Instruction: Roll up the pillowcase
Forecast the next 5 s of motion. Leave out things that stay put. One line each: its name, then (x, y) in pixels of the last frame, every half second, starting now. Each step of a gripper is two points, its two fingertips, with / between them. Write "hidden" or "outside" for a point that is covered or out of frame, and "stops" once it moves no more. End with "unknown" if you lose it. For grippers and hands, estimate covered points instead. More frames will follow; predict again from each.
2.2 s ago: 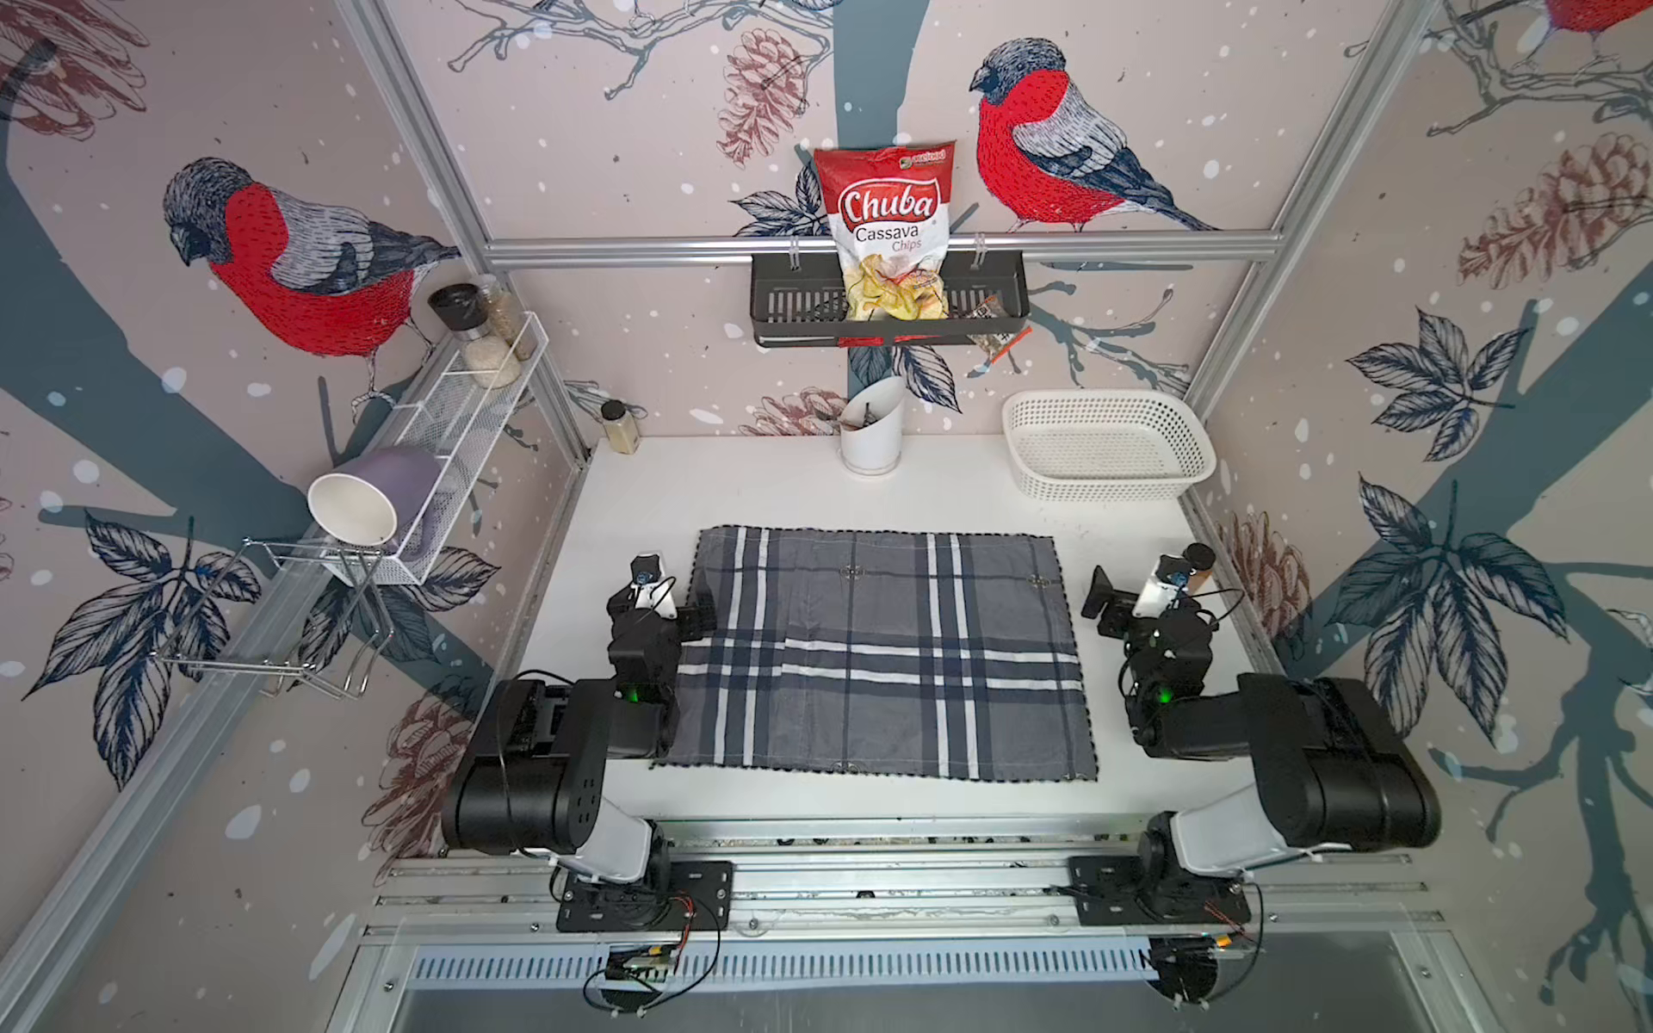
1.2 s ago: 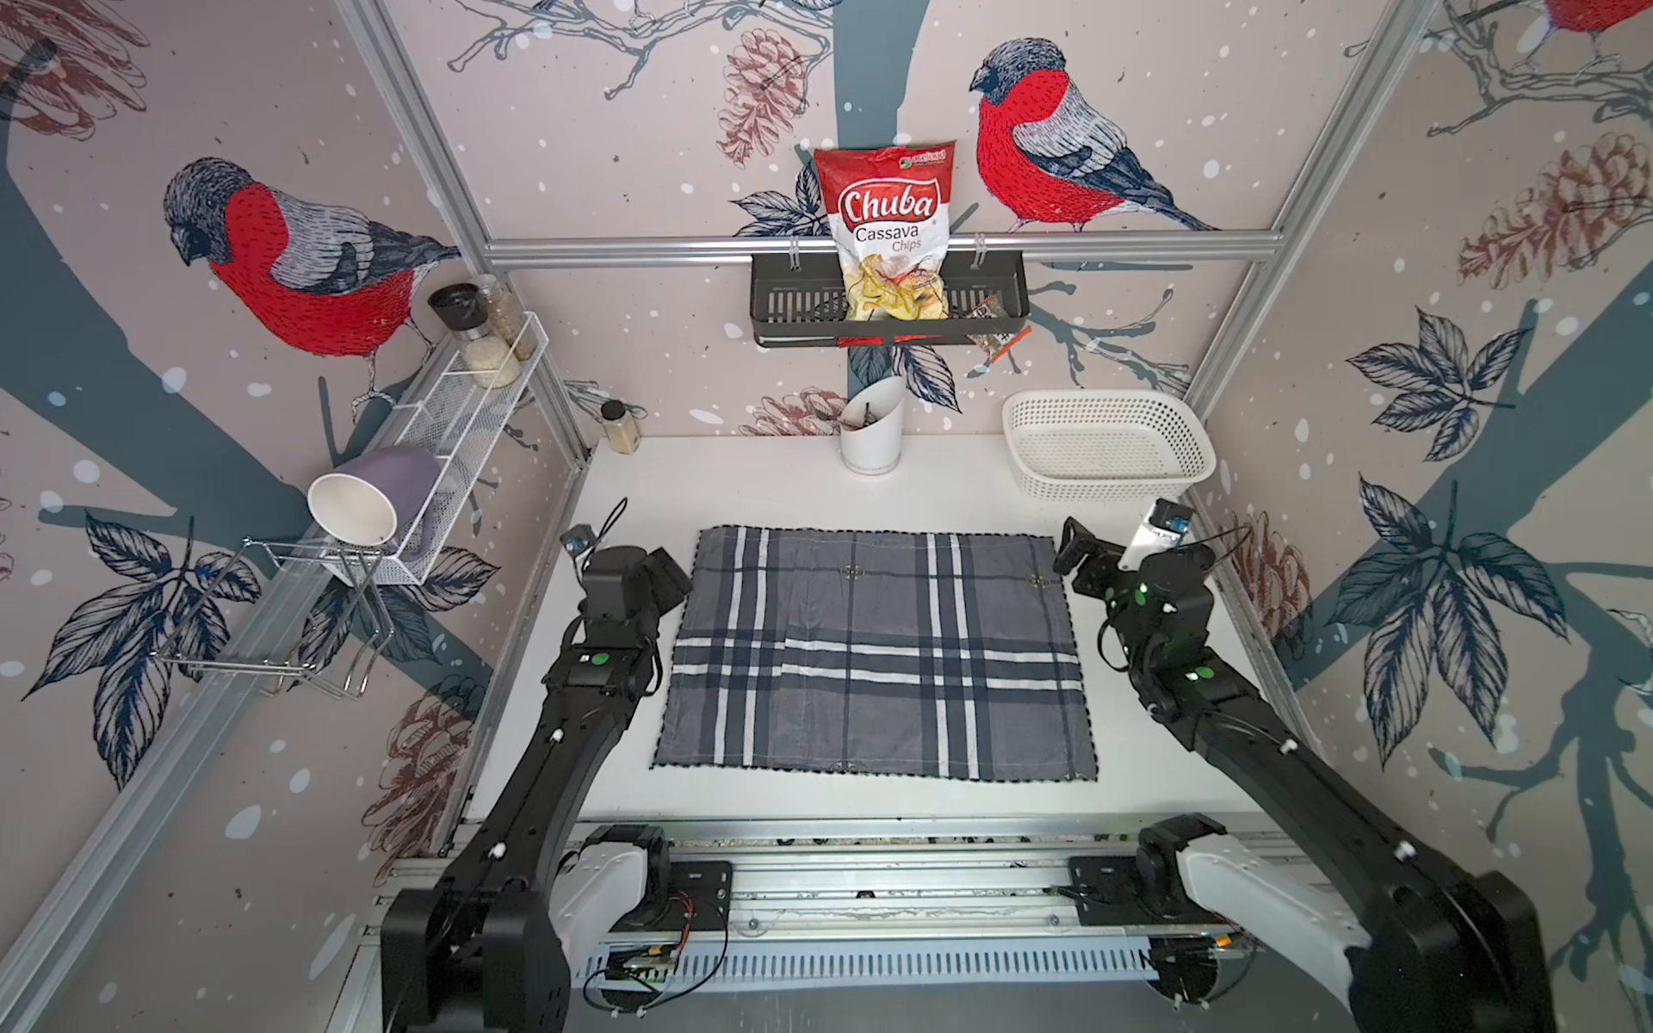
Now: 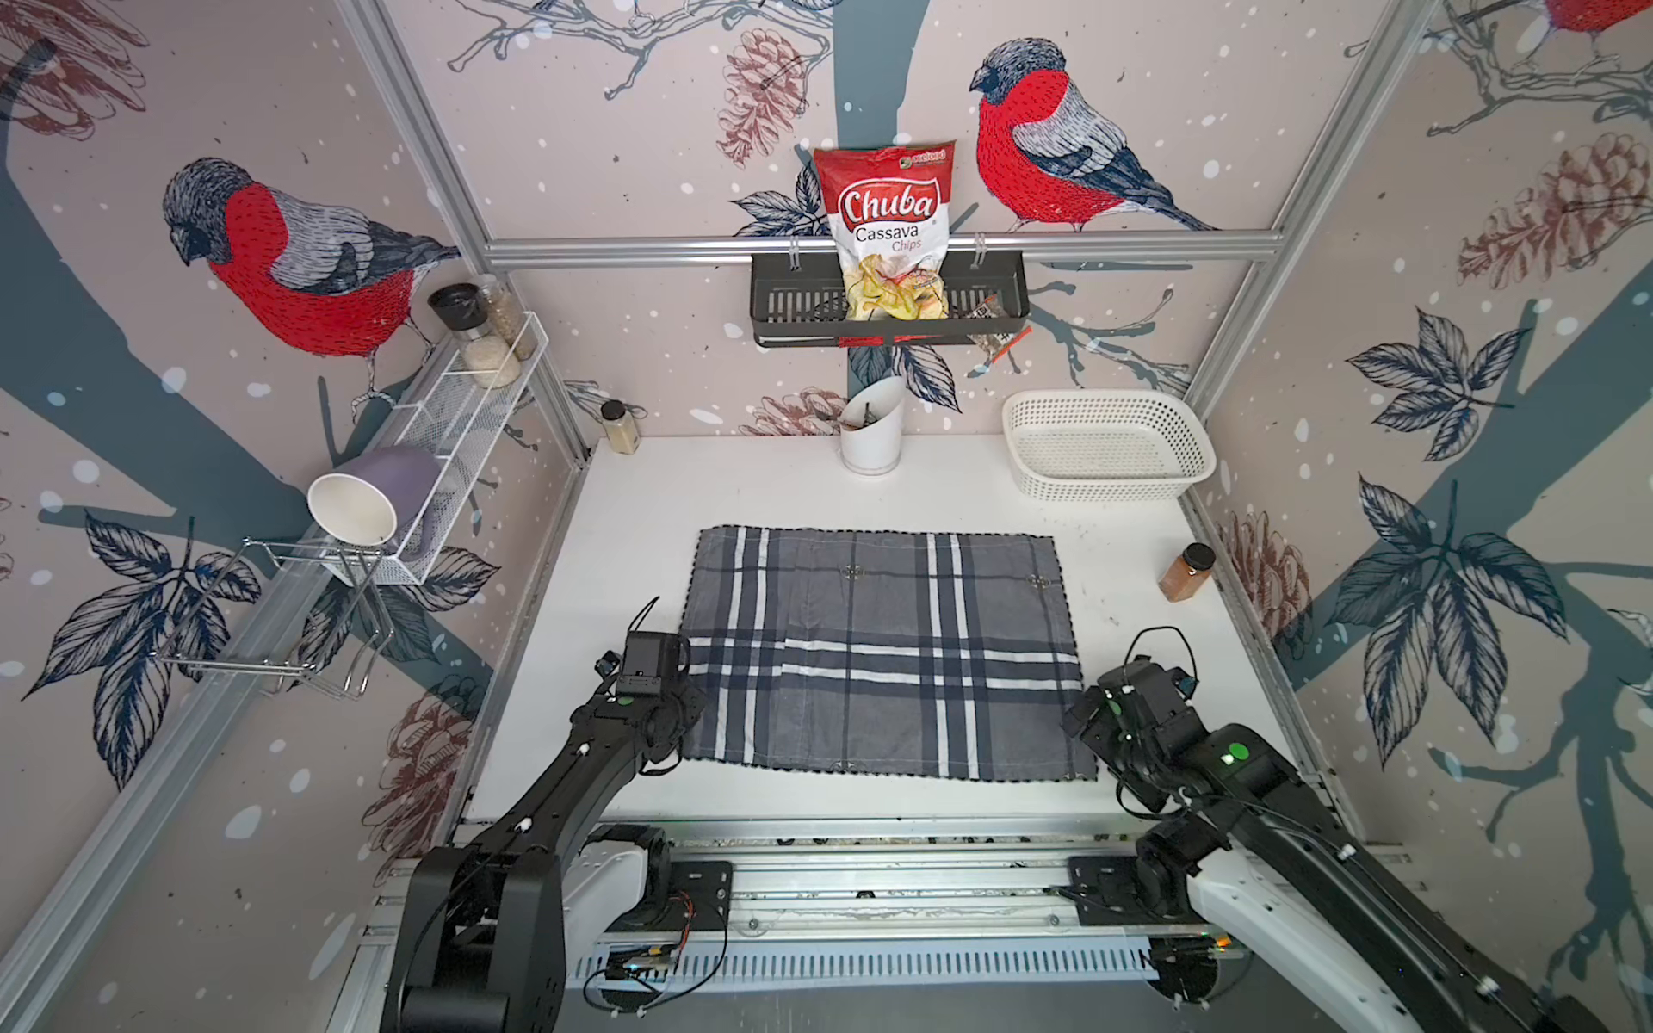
grey plaid pillowcase: (876, 653) (877, 653) (876, 648) (877, 621) (878, 588) (878, 577) (878, 575) (878, 573) (879, 573) (876, 575) (811, 597)
robot's left gripper: (684, 713)/(685, 711) (681, 695)/(683, 693) (675, 698)/(676, 697) (679, 638)/(680, 637) (680, 572)/(681, 571) (676, 551)/(676, 549) (680, 548)/(682, 545) (673, 564)/(703, 540) (698, 599)/(720, 585) (717, 614)/(719, 613) (760, 708)/(761, 707)
robot's right gripper: (1070, 714)/(1126, 765) (1053, 754)/(1112, 801) (1071, 761)/(1073, 763) (1077, 678)/(1079, 679) (1061, 589)/(1063, 590) (1058, 554)/(1060, 555) (1048, 527)/(1057, 532) (1015, 543)/(1051, 553) (977, 591)/(981, 591) (953, 591)/(955, 591) (899, 540)/(909, 539)

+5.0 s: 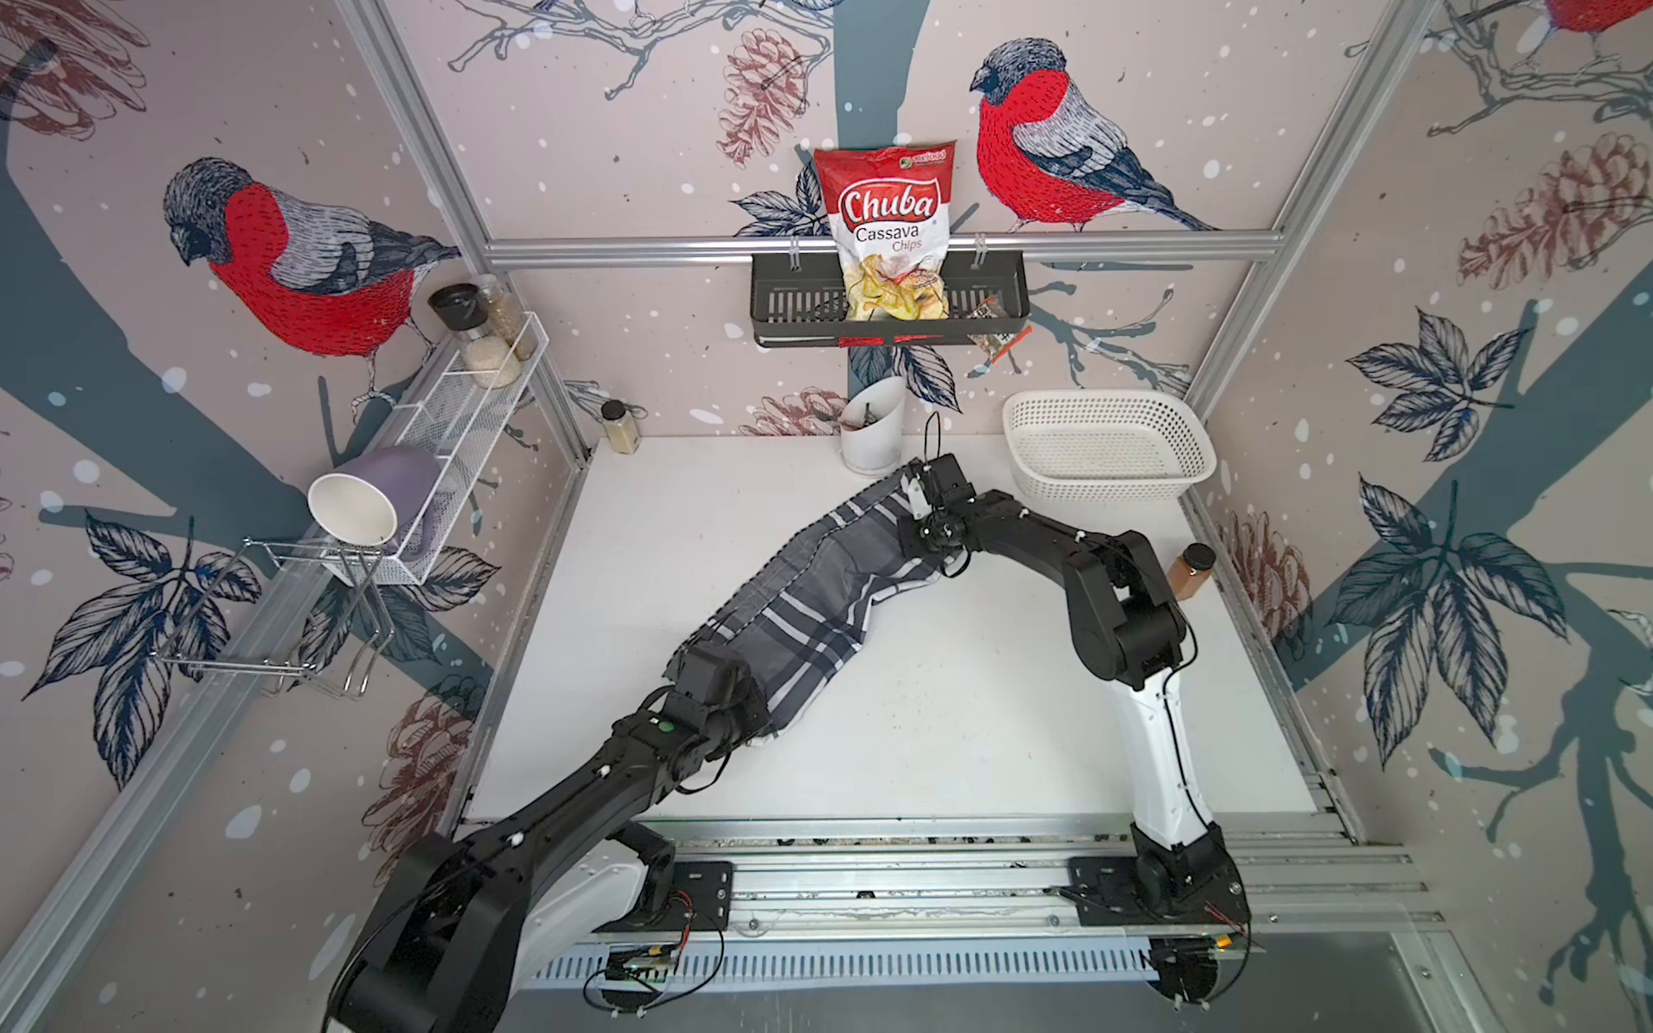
grey plaid pillowcase: (811, 597) (839, 585) (839, 589) (832, 602) (832, 602) (832, 602) (834, 604) (871, 624) (913, 647) (926, 653) (911, 647)
robot's left gripper: (760, 708)/(761, 707) (756, 612)/(759, 610) (736, 583)/(750, 575) (740, 619)/(758, 611) (767, 672)/(773, 671) (834, 708)/(835, 708) (779, 608)/(788, 603) (726, 640)/(738, 633) (782, 653)/(795, 648) (841, 715)/(857, 711) (829, 742)/(852, 734)
robot's right gripper: (899, 540)/(909, 539) (884, 579)/(888, 579) (868, 608)/(870, 609) (933, 630)/(934, 630) (927, 629)/(946, 631) (939, 613)/(966, 633) (877, 644)/(903, 660) (867, 637)/(869, 638) (966, 664)/(968, 665) (995, 662)/(997, 662) (968, 654)/(969, 654)

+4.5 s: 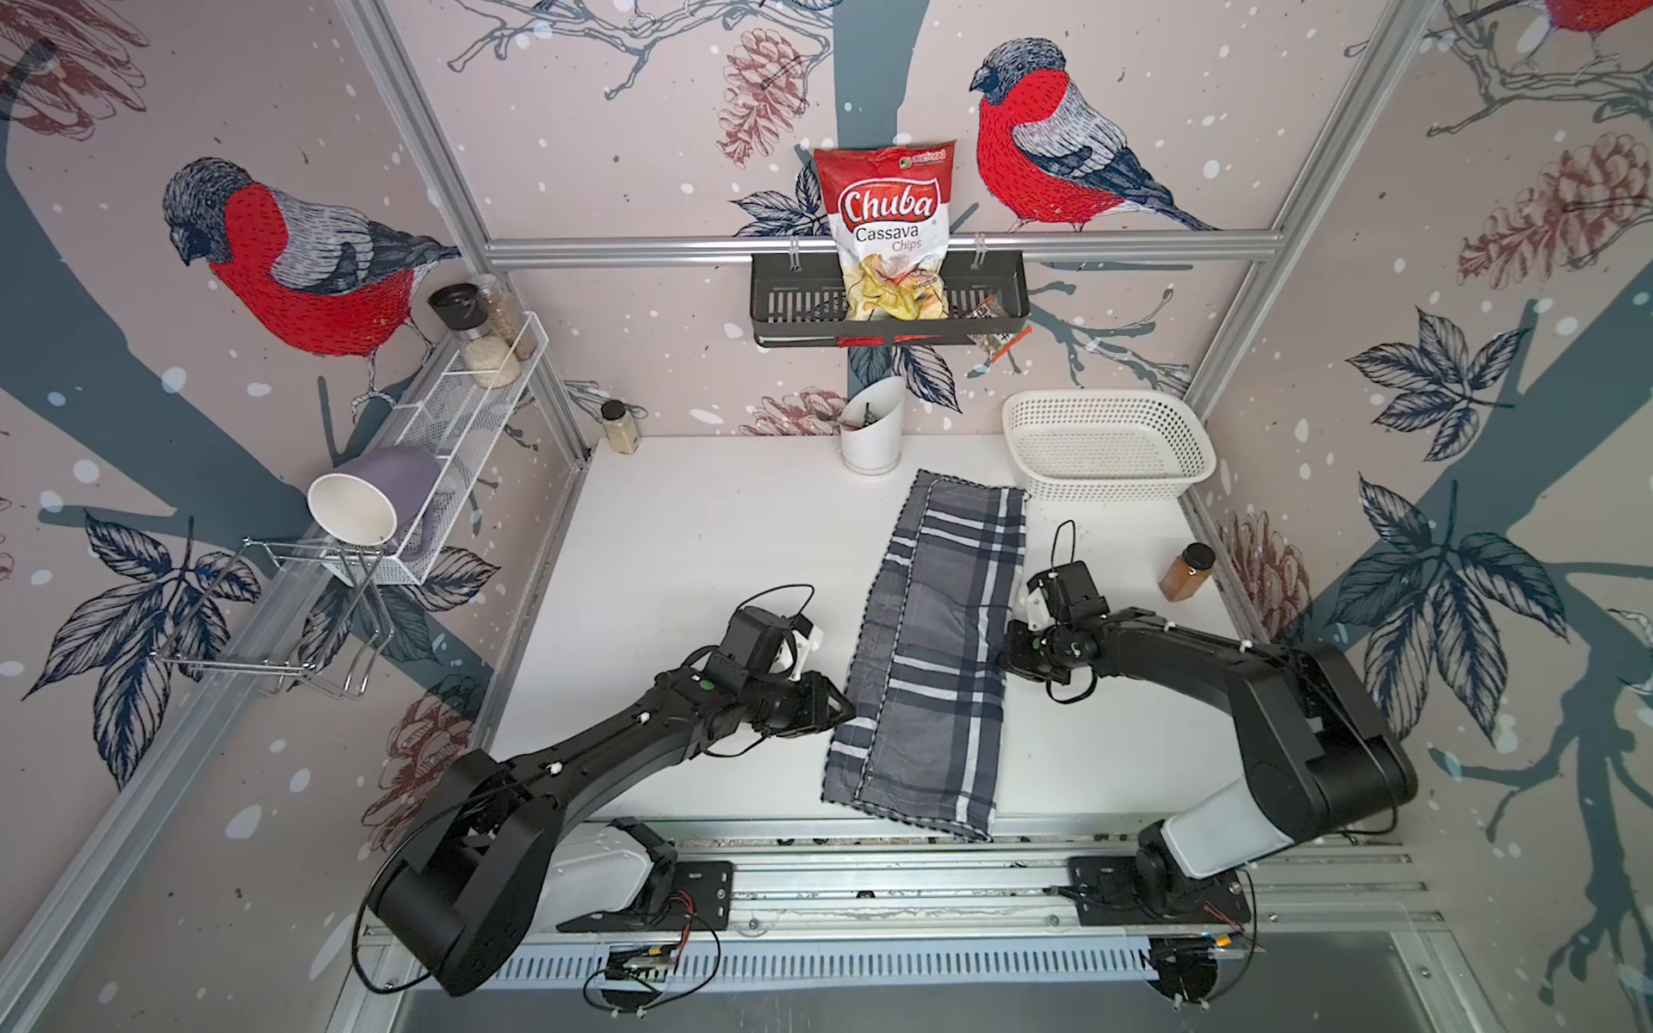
grey plaid pillowcase: (927, 653) (912, 647) (901, 642) (899, 640) (899, 640) (899, 640) (899, 640) (899, 639) (897, 638) stops
robot's left gripper: (838, 716)/(855, 712) (830, 741)/(853, 734) (818, 757)/(841, 750) (823, 757)/(839, 752) (818, 753)/(836, 747) (831, 752)/(844, 748) (816, 754)/(838, 747) (831, 751)/(842, 748) (839, 749)/(839, 749) (837, 720)/(839, 719) (815, 707)/(817, 706)
robot's right gripper: (998, 662)/(999, 663) (968, 654)/(969, 654) (966, 652)/(967, 653) (964, 651)/(966, 652) (964, 649)/(965, 650) (961, 650)/(963, 651) (961, 650)/(962, 651) (959, 649)/(961, 650) (955, 645)/(962, 647) (992, 626)/(1011, 631) (953, 573)/(955, 573)

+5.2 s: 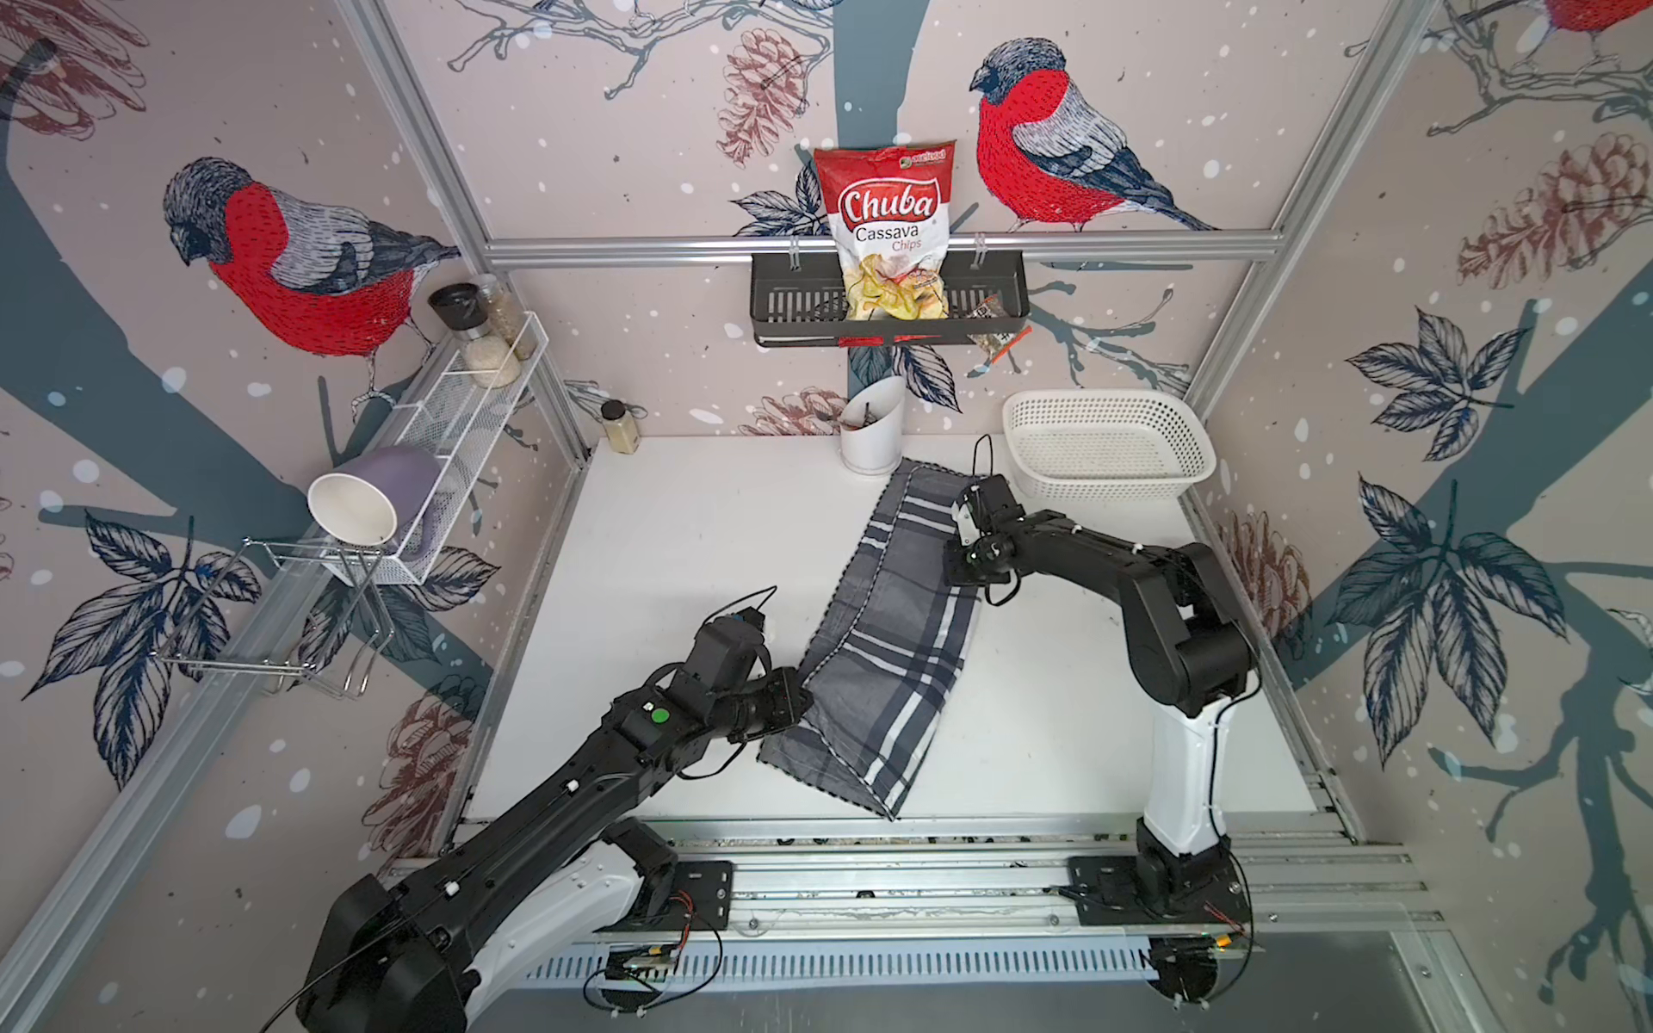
grey plaid pillowcase: (883, 640) (874, 638) (866, 640) (852, 645) (841, 639) (838, 636) (846, 640) (852, 640) (879, 640) stops
robot's left gripper: (809, 699)/(810, 699) (777, 714)/(779, 713) (767, 703)/(769, 702) (742, 720)/(744, 719) (722, 704)/(724, 703) (702, 716)/(717, 706) (745, 661)/(747, 661) (791, 717)/(792, 716) (848, 750)/(849, 750) (842, 585)/(843, 585) (920, 498)/(931, 498)
robot's right gripper: (949, 574)/(951, 574) (948, 568)/(950, 568) (929, 559)/(961, 560) (925, 576)/(956, 576) (921, 579)/(948, 579) (914, 577)/(947, 576) (920, 581)/(946, 579) (953, 586)/(955, 587) (917, 617)/(919, 617) (909, 632)/(911, 632) (921, 638)/(922, 638)

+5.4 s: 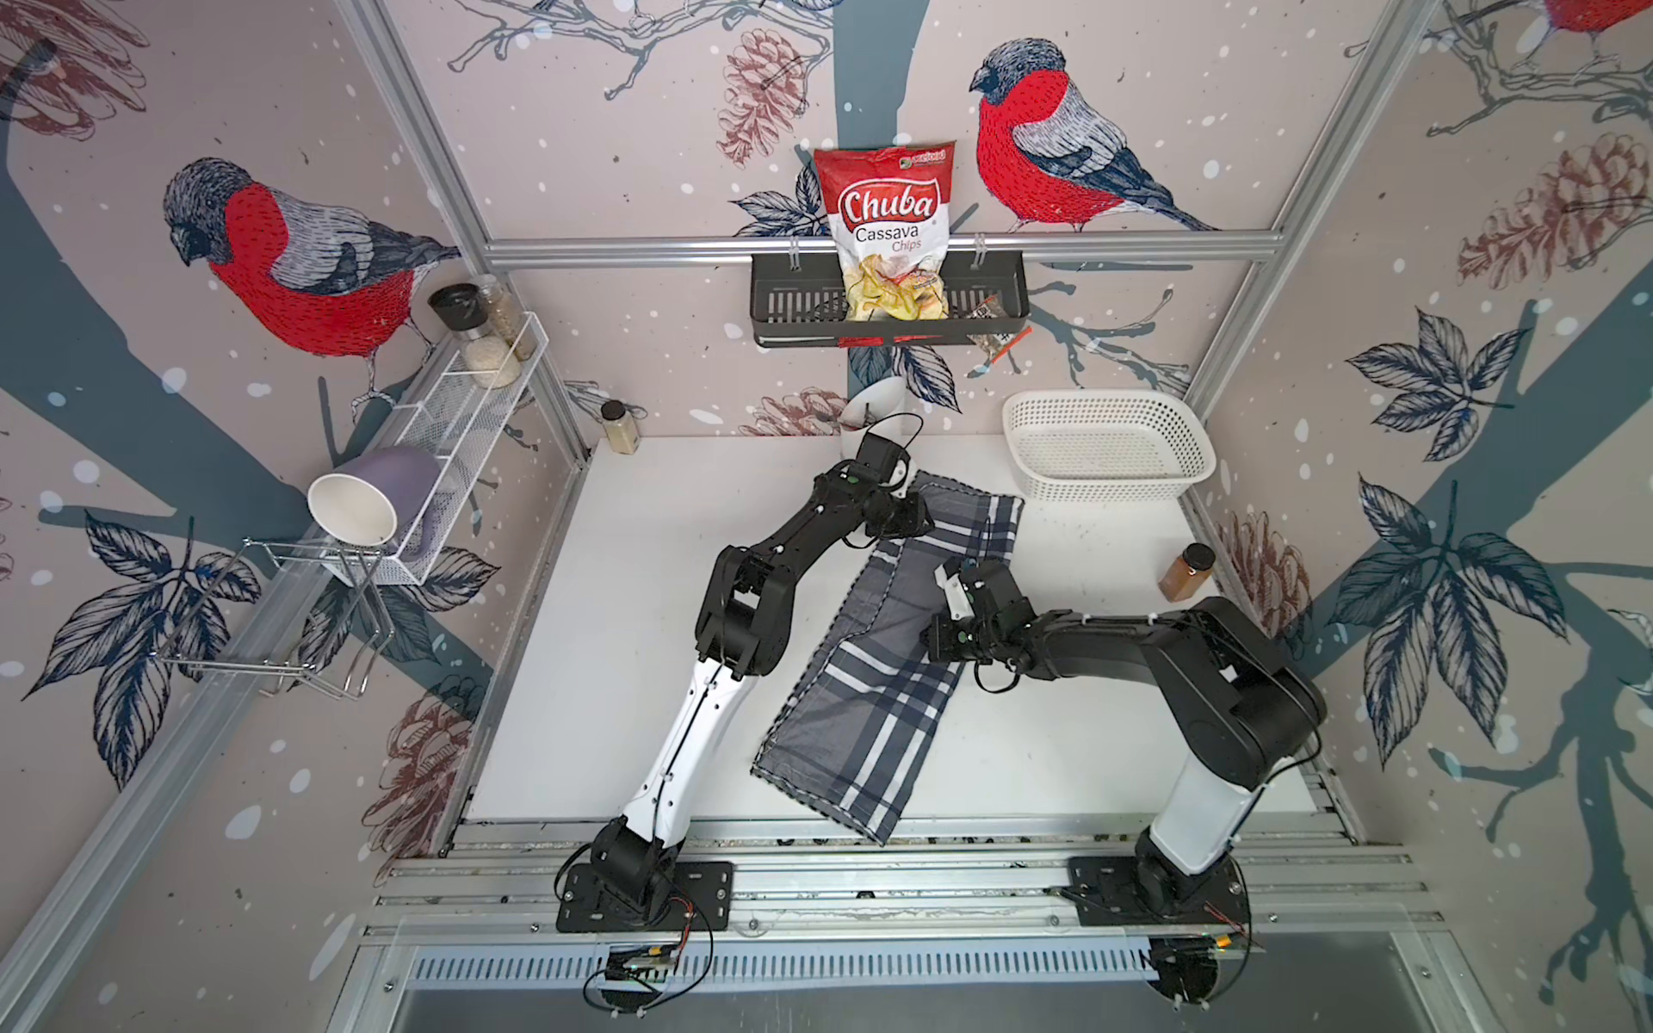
grey plaid pillowcase: (886, 656) (886, 656) (886, 656) (881, 654) (878, 651) (876, 648) (873, 638) (898, 627) stops
robot's left gripper: (917, 528)/(935, 526) (908, 528)/(932, 526) (902, 522)/(927, 519) (915, 523)/(926, 521) (916, 504)/(917, 504) (895, 496)/(905, 494) (846, 509)/(882, 503) (744, 629)/(781, 611) (717, 678)/(752, 653) (717, 688)/(752, 663) (707, 650)/(739, 629)
robot's right gripper: (922, 639)/(924, 639) (921, 638)/(923, 638) (919, 637)/(921, 637) (915, 635)/(917, 635) (914, 634)/(916, 634) (913, 635)/(915, 635) (903, 624)/(905, 624) (853, 640)/(902, 609) (844, 803)/(871, 732) (871, 759)/(872, 758) (841, 730)/(843, 728)

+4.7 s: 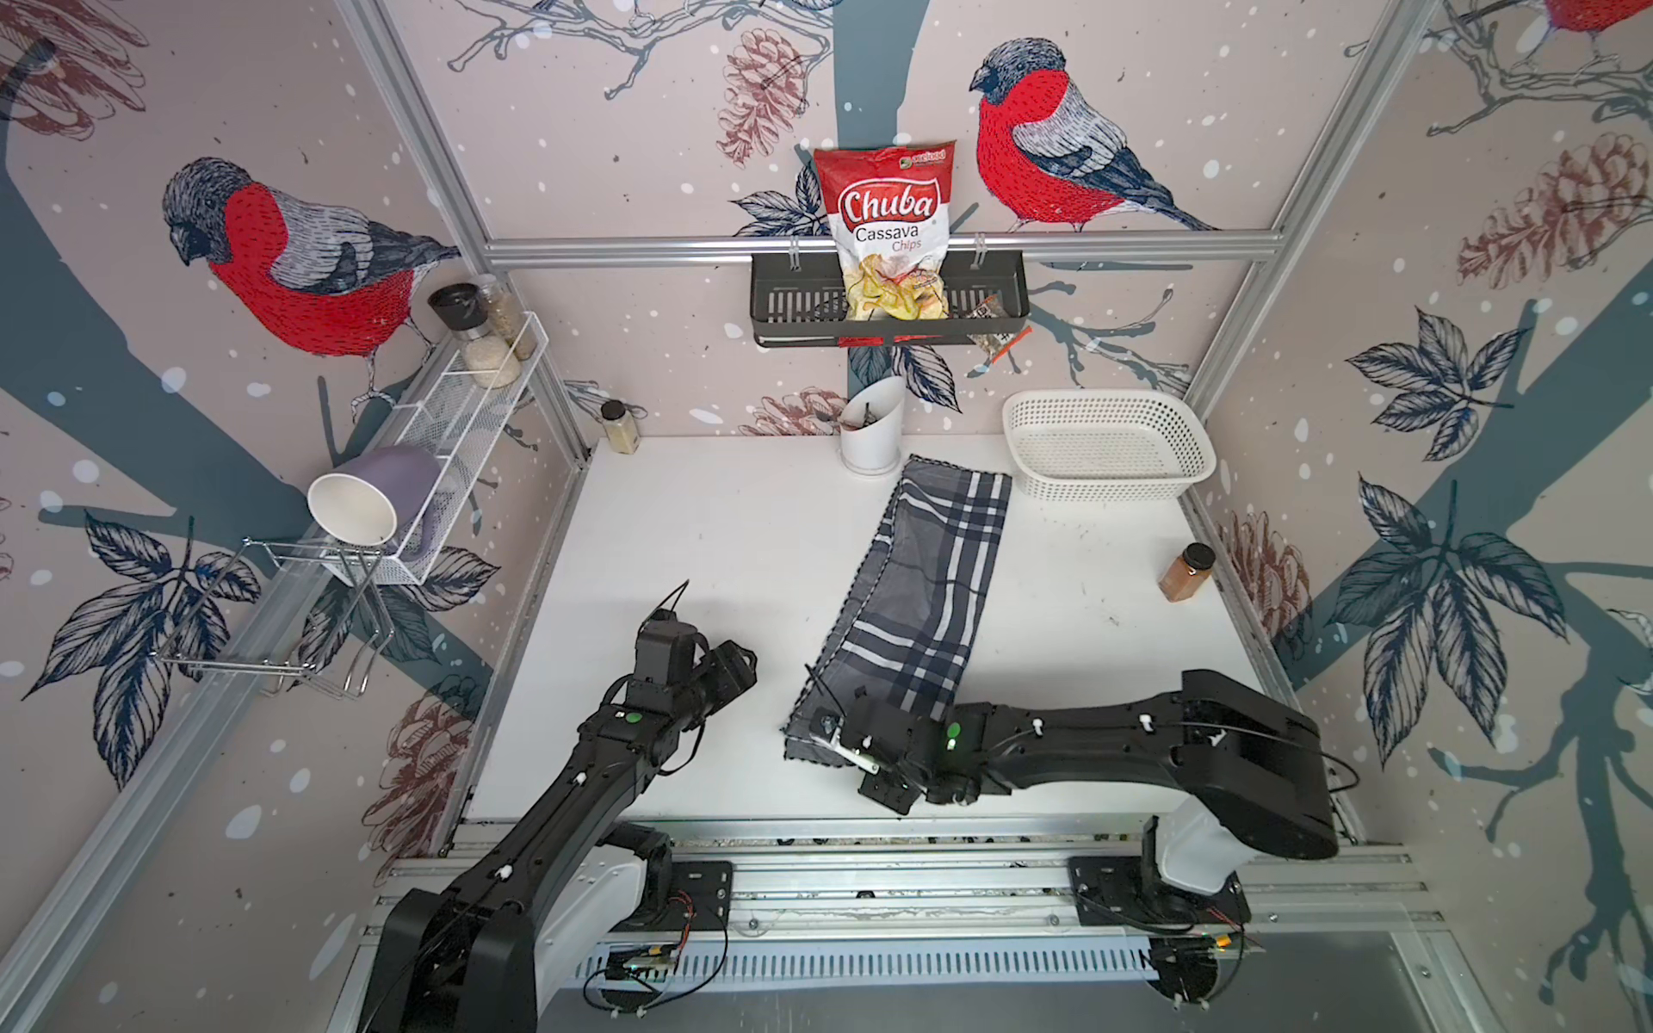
robot's left gripper: (717, 683)/(753, 657) (713, 644)/(746, 626) (753, 632)/(784, 622) (781, 649)/(810, 639) (762, 652)/(791, 633) (745, 661)/(776, 638) (738, 665)/(770, 640) (730, 666)/(763, 640) (726, 666)/(758, 639) (743, 637)/(776, 620) (793, 639)/(827, 632)
robot's right gripper: (866, 762)/(867, 759) (852, 711)/(852, 709) (883, 695)/(884, 694) (872, 664)/(905, 626) (858, 748)/(890, 682) (867, 713)/(877, 695) (844, 750)/(874, 691) (842, 753)/(867, 699) (855, 718)/(857, 715) (848, 706)/(849, 705) (869, 674)/(870, 674)

